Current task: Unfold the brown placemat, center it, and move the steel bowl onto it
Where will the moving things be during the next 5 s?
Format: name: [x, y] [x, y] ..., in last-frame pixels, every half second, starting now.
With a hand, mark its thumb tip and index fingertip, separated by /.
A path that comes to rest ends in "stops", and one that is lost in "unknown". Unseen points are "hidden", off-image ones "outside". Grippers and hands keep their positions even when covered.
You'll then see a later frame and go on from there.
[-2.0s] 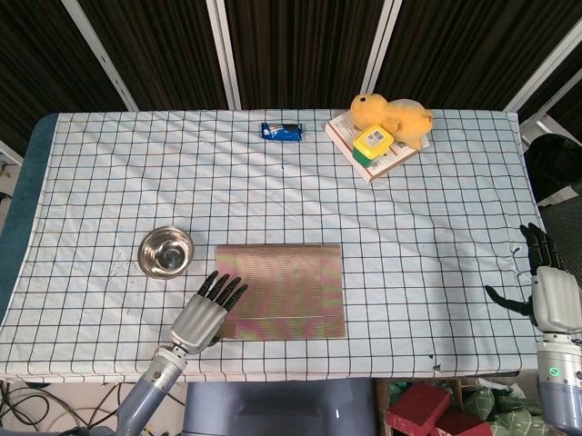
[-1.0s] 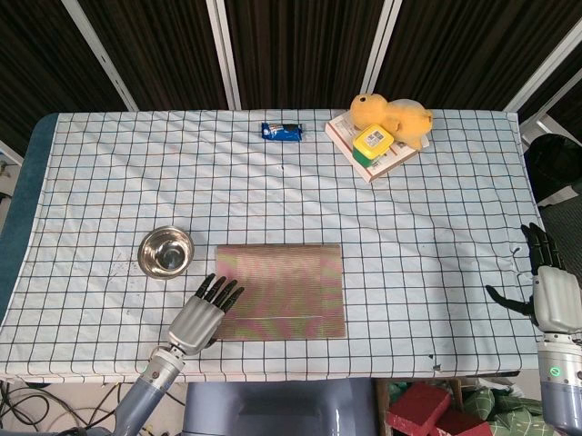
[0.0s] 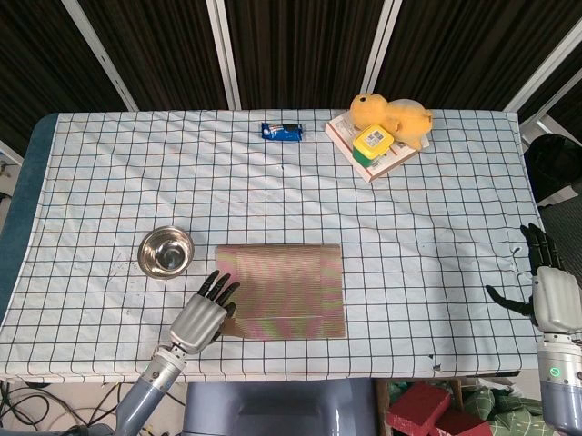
brown placemat: [280, 292] [280, 292] [276, 294] [269, 300] [266, 303] [267, 299] [266, 278] [264, 261] stops
left robot hand: [221, 331]/[231, 314] [222, 328]/[230, 315] [215, 332]/[221, 320] [210, 340]/[216, 329] [214, 334]/[218, 324] [218, 281]/[220, 275] [208, 213]/[208, 205] [199, 195]/[193, 166] [166, 226]/[152, 163] [111, 265]/[96, 198] [76, 302]/[57, 235]
right robot hand: [486, 286]/[521, 225] [486, 286]/[520, 225] [486, 285]/[522, 225] [486, 285]/[522, 225] [486, 285]/[523, 225] [487, 284]/[523, 225] [487, 284]/[523, 225] [487, 285]/[522, 226] [485, 288]/[519, 227] [471, 295]/[496, 232] [439, 307]/[448, 242]

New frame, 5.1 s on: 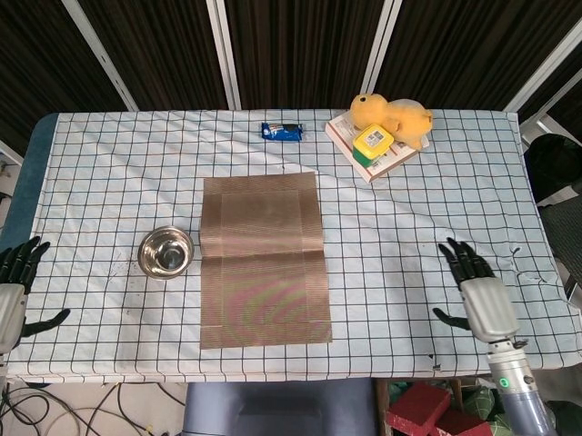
brown placemat: [265, 261] [265, 261] [265, 261] [265, 261] [265, 261] [265, 261] [264, 260] [262, 257] [261, 255] [259, 252] [258, 249]
right robot hand: [433, 309]/[438, 244] [356, 327]/[342, 267] [336, 339]/[317, 282] [329, 347]/[310, 290] [327, 348]/[308, 291] [323, 346]/[305, 291] [315, 343]/[299, 291] [312, 335]/[298, 289] [315, 331]/[302, 292] [318, 324]/[306, 290] [321, 315]/[309, 284]

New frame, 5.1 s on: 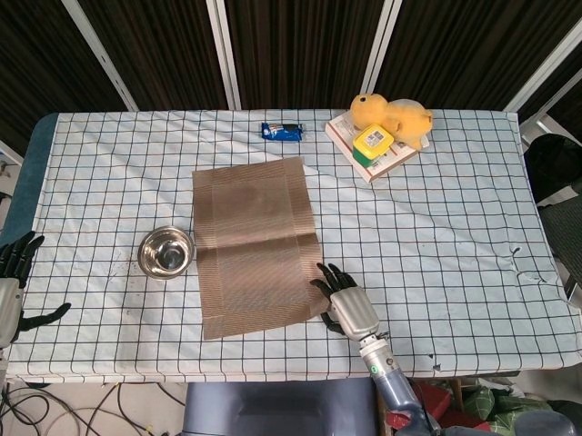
brown placemat: [258, 248] [258, 248] [259, 251] [280, 260] [306, 271] [337, 253] [357, 245] [361, 243] stops
left robot hand: [70, 304]/[44, 236] [70, 304]/[44, 235] [71, 303]/[44, 236] [72, 304]/[46, 237] [73, 305]/[48, 238] [69, 304]/[43, 236] [72, 304]/[47, 237] [75, 300]/[53, 233] [103, 281]/[94, 213] [158, 268]/[165, 204] [206, 260]/[226, 201]
right robot hand: [322, 313]/[310, 282] [320, 310]/[316, 301] [318, 312]/[317, 307] [353, 305]/[352, 299] [397, 295]/[397, 289] [431, 241]/[430, 233] [448, 224]/[445, 194] [459, 238]/[464, 183] [490, 269]/[516, 206] [505, 275]/[542, 213] [510, 273]/[553, 212]

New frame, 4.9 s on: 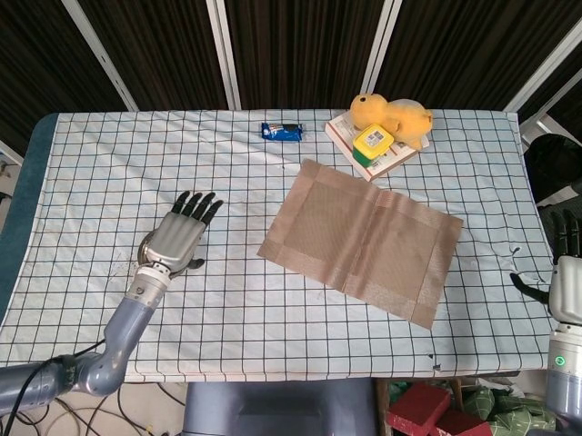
brown placemat: [361, 243] [361, 243] [361, 243] [361, 243] [361, 243] [361, 243] [361, 243] [361, 243] [361, 243] [357, 243] [347, 249]
left robot hand: [204, 261]/[223, 201] [216, 258]/[239, 203] [230, 258]/[255, 205] [248, 257]/[275, 207] [261, 255]/[283, 210] [265, 254]/[287, 210] [269, 252]/[292, 210] [275, 249]/[290, 221] [278, 247]/[288, 228] [272, 246]/[281, 227] [262, 253]/[271, 236]

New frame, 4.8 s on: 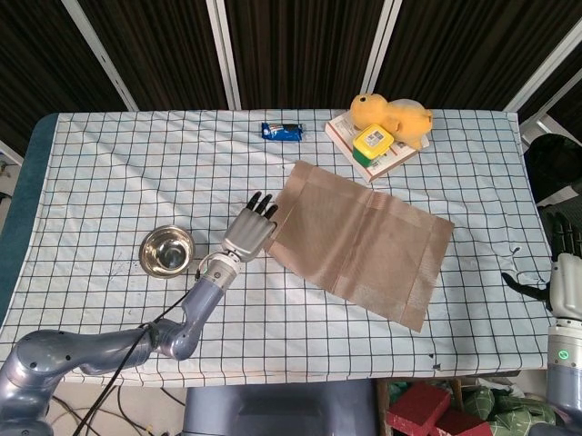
brown placemat: [354, 244] [337, 255] [336, 270] [329, 279] [317, 285] stops
left robot hand: [266, 244]/[276, 226] [256, 267]/[265, 252] [265, 315]/[277, 300] [256, 332]/[271, 316] [239, 339]/[256, 318] [228, 348]/[261, 315] [223, 340]/[259, 300] [176, 291]/[193, 249] [147, 278]/[156, 239] [147, 283]/[157, 245] [164, 277]/[173, 248]

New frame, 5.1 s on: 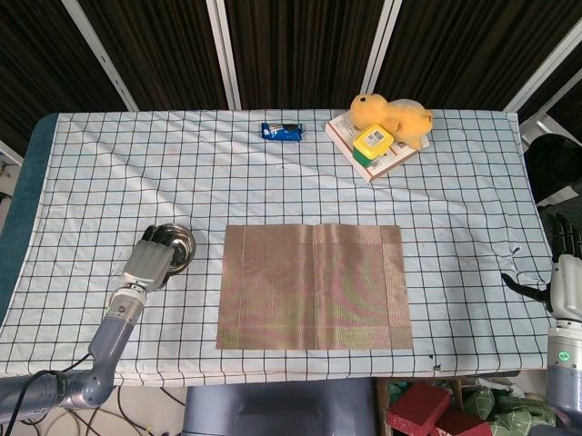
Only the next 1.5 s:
steel bowl: [169, 249] [185, 243] [217, 226] [289, 259]
left robot hand: [167, 275]/[176, 248] [172, 264]/[179, 247] [198, 248]/[206, 231] [269, 275]/[278, 262]

